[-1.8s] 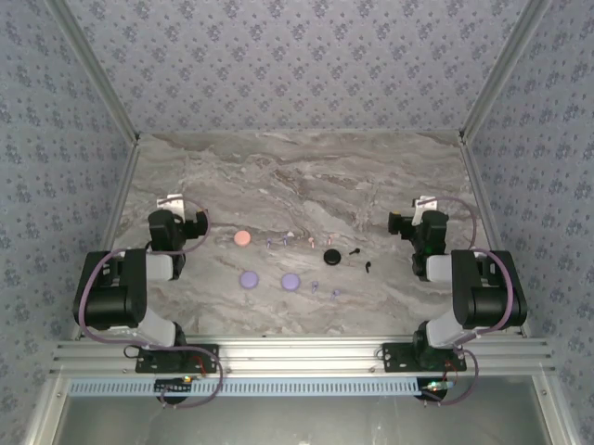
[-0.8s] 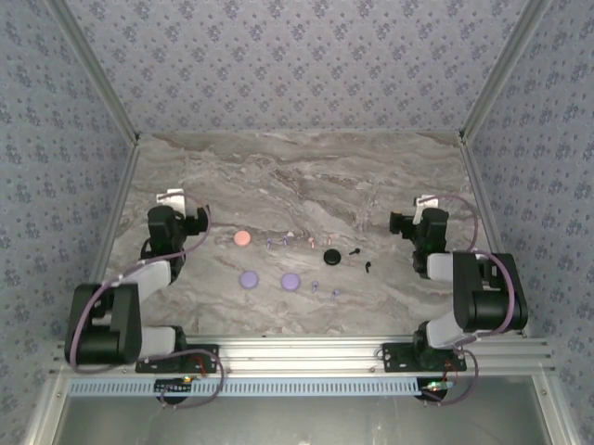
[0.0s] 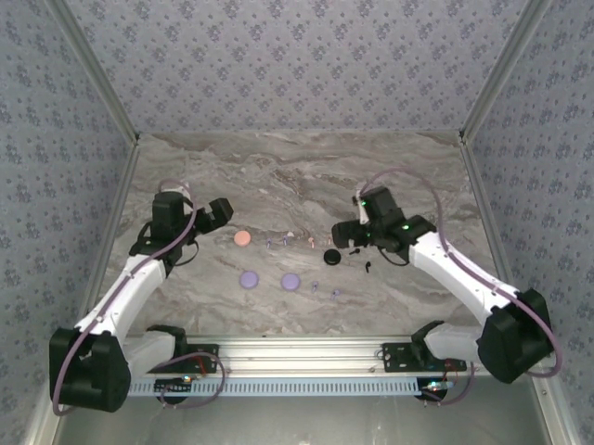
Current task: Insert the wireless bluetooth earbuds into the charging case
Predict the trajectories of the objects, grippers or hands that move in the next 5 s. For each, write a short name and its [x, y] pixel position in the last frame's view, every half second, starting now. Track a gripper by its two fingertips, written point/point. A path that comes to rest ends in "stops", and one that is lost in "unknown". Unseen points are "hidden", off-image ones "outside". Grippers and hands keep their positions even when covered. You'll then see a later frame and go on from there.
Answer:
black charging case: [332, 257] hidden [332, 257] [332, 257] hidden [326, 212] [325, 207] [324, 207] [323, 208] [322, 209] [319, 215]
robot's left gripper: [201, 217]/[226, 205] [211, 212]/[237, 201] [209, 210]/[235, 199] [209, 208]/[236, 197] [214, 205]/[239, 195] [255, 192]/[276, 191] [297, 198]/[310, 202] [317, 207]/[326, 210] [324, 211]/[328, 213] [319, 208]/[322, 210] [312, 217]/[314, 221]
robot's right gripper: [339, 233]/[371, 228] [325, 260]/[349, 254] [322, 258]/[342, 253] [324, 259]/[341, 255] [327, 251]/[341, 245] [324, 216]/[336, 204] [321, 217]/[330, 201] [320, 218]/[328, 202] [320, 218]/[329, 202] [329, 232]/[346, 199] [328, 239]/[335, 209]

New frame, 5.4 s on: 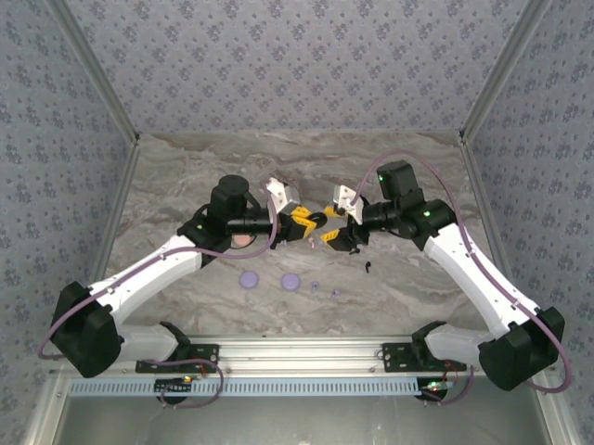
robot's right gripper: [322, 238]/[325, 216] [322, 230]/[323, 223] [322, 230]/[323, 223] [322, 230]/[323, 224] [322, 233]/[324, 222] [321, 236]/[327, 209] [322, 230]/[328, 205] [324, 226]/[333, 202] [328, 218]/[339, 195] [360, 201]/[379, 192] [368, 254]/[383, 255]

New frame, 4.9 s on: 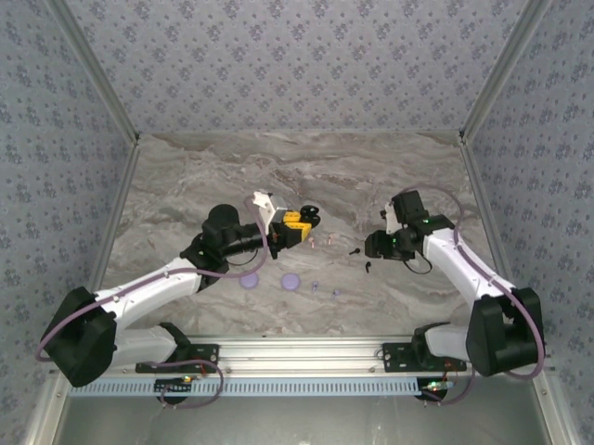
black charging case: [309, 218] [309, 218] [309, 219] [309, 216] [308, 208] [312, 207] stops
black earbud: [368, 267] [368, 267] [368, 267] hidden [337, 206] hidden hidden hidden hidden hidden hidden
robot's left gripper: [307, 221]/[309, 225] [307, 221]/[309, 225] [307, 223]/[309, 226] [307, 220]/[309, 224] [304, 209]/[306, 213] [311, 210]/[313, 213] stops
robot's right gripper: [369, 251]/[385, 252] [361, 262]/[375, 263] [365, 264]/[374, 264] [362, 242]/[367, 242] [343, 202]/[346, 200] [322, 202]/[325, 198] stops

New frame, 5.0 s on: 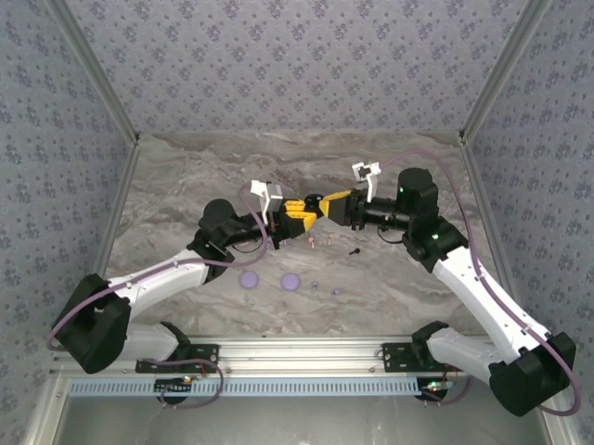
black charging case: [314, 207] [306, 205] [299, 204] [294, 203] [294, 203] [293, 203] [293, 203] [295, 206] [308, 211] [317, 214] [319, 215]
black earbud: hidden hidden hidden [298, 206] [297, 206] [297, 206] [296, 206] [298, 208] [312, 214] hidden hidden
black earbud: [355, 251] hidden hidden hidden hidden [354, 251] [353, 252] hidden [326, 206] hidden hidden
robot's left gripper: [313, 210]/[315, 214] [308, 205]/[310, 209] [294, 207]/[297, 211] [293, 207]/[296, 211] [292, 207]/[295, 211] [292, 208]/[295, 212] [292, 208]/[294, 212] [291, 209]/[294, 213] [306, 221]/[309, 225] [317, 218]/[319, 222] [317, 219]/[319, 222]
robot's right gripper: [320, 204]/[324, 201] [337, 203]/[348, 199] [355, 256]/[370, 260] [350, 253]/[365, 257] [348, 248]/[360, 251] [347, 248]/[357, 249] [350, 249]/[356, 249] [349, 230]/[354, 229] [340, 198]/[345, 195] [317, 206]/[321, 202] [318, 207]/[322, 203]

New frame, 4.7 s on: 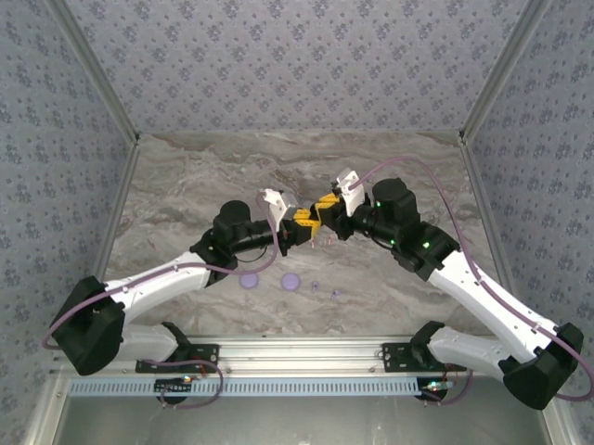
black charging case: [318, 214] [319, 215] [319, 214] [319, 210] [319, 207] [321, 206] [320, 212] [298, 189] [293, 194] [289, 198] [286, 200]
robot's left gripper: [317, 218]/[319, 222] [317, 219]/[319, 223] [317, 219]/[319, 223] [317, 215]/[319, 219] [319, 210]/[320, 215] [319, 210]/[321, 215] [318, 212]/[320, 216] [296, 189]/[299, 190] [291, 196]/[294, 195] [287, 202]/[291, 201] [278, 202]/[289, 198]
robot's right gripper: [317, 206]/[321, 202] [319, 208]/[323, 205] [313, 214]/[321, 206] [334, 191]/[353, 179] [312, 207]/[325, 195] [313, 214]/[323, 198] [319, 212]/[336, 195] [355, 192]/[386, 186] [359, 197]/[391, 193] [358, 202]/[390, 199] [353, 210]/[384, 207]

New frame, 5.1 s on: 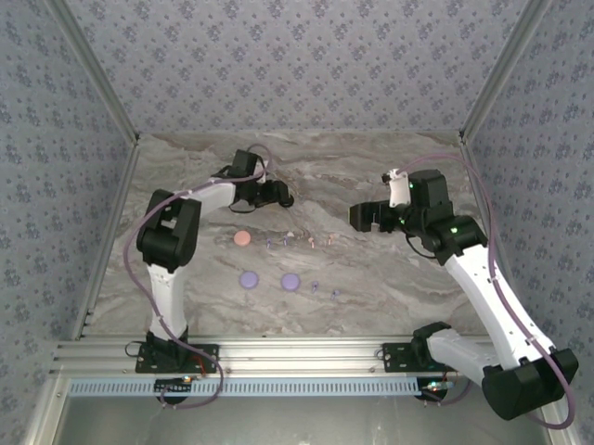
purple charging case: [291, 282] [291, 282] [291, 282] [291, 283] [290, 286] hidden [281, 299] [281, 299] [280, 298] hidden hidden
robot's left gripper: [275, 199]/[287, 195] [236, 188]/[256, 183] [198, 198]/[221, 188] [196, 203]/[219, 193] [196, 204]/[219, 193] [196, 204]/[219, 193] [196, 204]/[219, 193] [192, 204]/[216, 194] [185, 209]/[210, 198] stops
robot's right gripper: [352, 212]/[383, 208] [314, 255]/[342, 239] [289, 287]/[311, 265] [279, 293]/[294, 266] [280, 300]/[293, 275] [283, 305]/[293, 284] [283, 312]/[290, 297] [283, 306]/[291, 279] [276, 311]/[283, 280] [277, 296]/[288, 269] [279, 282]/[294, 258]

